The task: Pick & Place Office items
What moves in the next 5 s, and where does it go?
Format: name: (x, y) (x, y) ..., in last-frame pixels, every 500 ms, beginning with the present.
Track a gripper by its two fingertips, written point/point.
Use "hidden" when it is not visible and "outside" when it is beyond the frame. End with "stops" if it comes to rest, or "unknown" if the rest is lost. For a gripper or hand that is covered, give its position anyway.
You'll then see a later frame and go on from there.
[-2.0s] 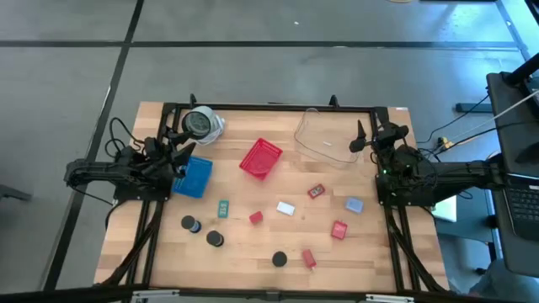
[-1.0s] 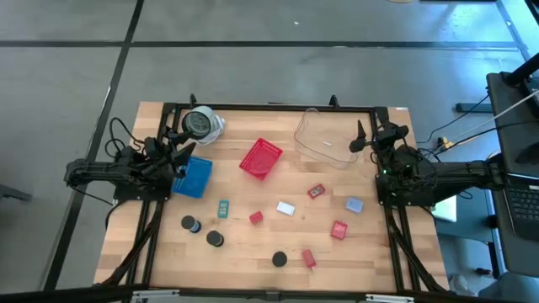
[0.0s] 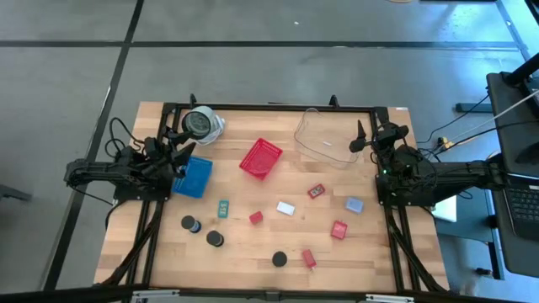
robot's right gripper: (359, 120)/(378, 114) (359, 120)/(378, 114) (359, 120)/(378, 114) (359, 120)/(378, 114) (359, 120)/(378, 114) (359, 120)/(378, 114) (346, 127)/(360, 119) (344, 129)/(357, 120) (340, 135)/(351, 123) (339, 142)/(345, 128) (336, 137)/(348, 125)

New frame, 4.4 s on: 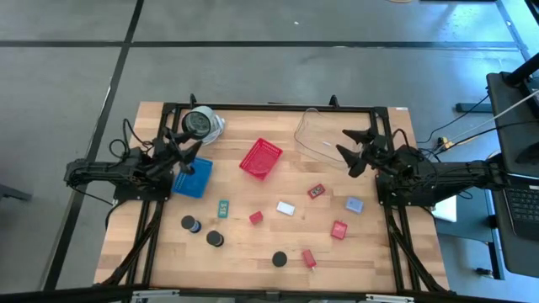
lavender box: (354, 205) (354, 205) (354, 205) (354, 205) (354, 205) (354, 205) (354, 205) hidden hidden hidden (308, 167)
robot's right gripper: (336, 145)/(343, 131) (337, 133)/(349, 121) (338, 175)/(351, 163) (345, 196)/(357, 182) (346, 211)/(356, 195) (347, 213)/(357, 197) (348, 215)/(358, 200) (350, 212)/(356, 203) (351, 212)/(357, 202) (347, 202)/(353, 191) (326, 149)/(335, 137)

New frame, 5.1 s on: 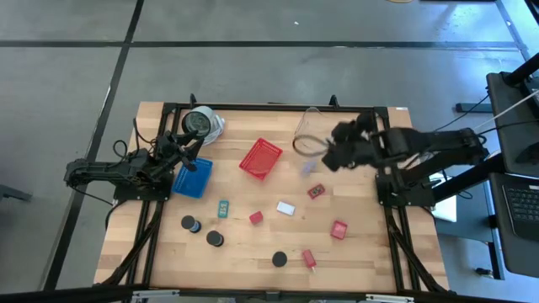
lavender box: (308, 167) (273, 208) stops
white box: (286, 208) (283, 221) stops
robot's left gripper: (199, 132)/(204, 139) (200, 133)/(206, 141) (207, 142)/(210, 151) stops
robot's right gripper: (327, 137)/(338, 126) (329, 125)/(338, 116) (328, 175)/(336, 164) (336, 212)/(344, 197) (337, 234)/(341, 216) (337, 240)/(342, 220) (334, 238)/(342, 220) (335, 238)/(342, 220) (336, 236)/(342, 222) (337, 236)/(344, 221) (339, 232)/(346, 217)

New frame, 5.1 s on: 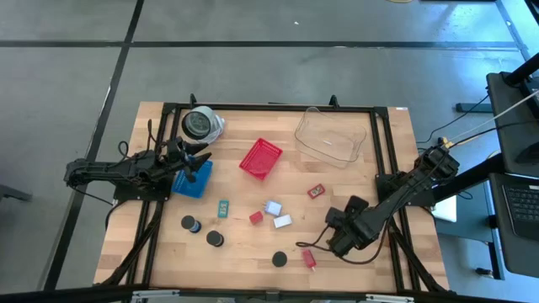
robot's left gripper: (208, 145)/(211, 154) (208, 145)/(211, 154) (208, 145)/(211, 154) (208, 145)/(211, 154) (208, 145)/(212, 154) (208, 145)/(212, 154) (208, 145)/(212, 154) (208, 145)/(212, 154) (208, 145)/(211, 154) (212, 152)/(213, 160) (213, 159)/(213, 167)
robot's right gripper: (339, 229)/(346, 215) (333, 191)/(343, 177) (322, 135)/(336, 125) (322, 134)/(335, 127) (315, 136)/(328, 131) (313, 138)/(326, 132) (312, 138)/(327, 131) (318, 144)/(331, 134) (317, 208)/(329, 198) (306, 251)/(319, 243) (303, 258)/(315, 249)

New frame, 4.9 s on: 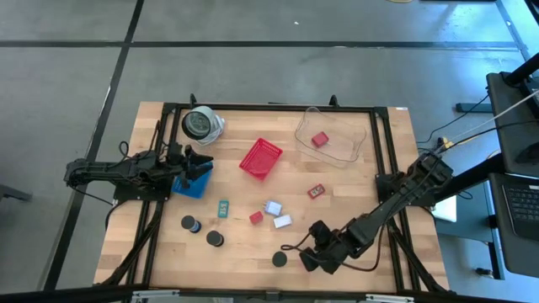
pink popsicle-shaped eraser: hidden hidden hidden hidden (309, 252) (310, 221) (316, 157) hidden hidden hidden (332, 151)
robot's right gripper: (302, 257)/(314, 249) (304, 258)/(314, 249) (307, 258)/(313, 253) (308, 259)/(313, 254) (306, 254)/(310, 247) (308, 220)/(312, 214) (312, 154)/(319, 150) (327, 124)/(334, 121) (323, 136)/(329, 132) (322, 137)/(328, 133) (319, 140)/(331, 131)

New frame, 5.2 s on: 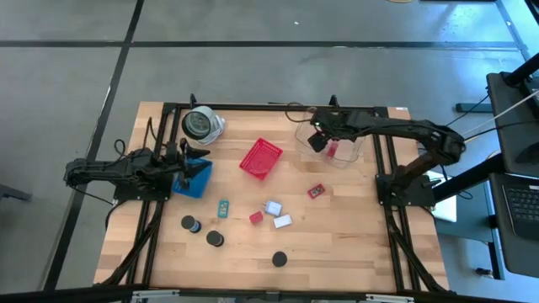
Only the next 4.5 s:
blue bottle with black cap: (191, 224) (191, 224) (191, 224) (191, 224) hidden hidden hidden (180, 225) stops
robot's left gripper: (210, 153)/(211, 162) (215, 172)/(215, 181) (195, 204)/(199, 213) (186, 212)/(193, 221) (183, 215)/(190, 224) (180, 217)/(187, 226) (179, 216)/(186, 225) (183, 212)/(190, 221) stops
robot's right gripper: (320, 135)/(332, 126) (323, 129)/(336, 120) (324, 128)/(336, 118) (324, 128)/(336, 118) (324, 128)/(336, 118) (325, 125)/(339, 116) (330, 123)/(345, 115) (341, 121)/(353, 107) (355, 122)/(365, 113) (354, 123)/(364, 113)

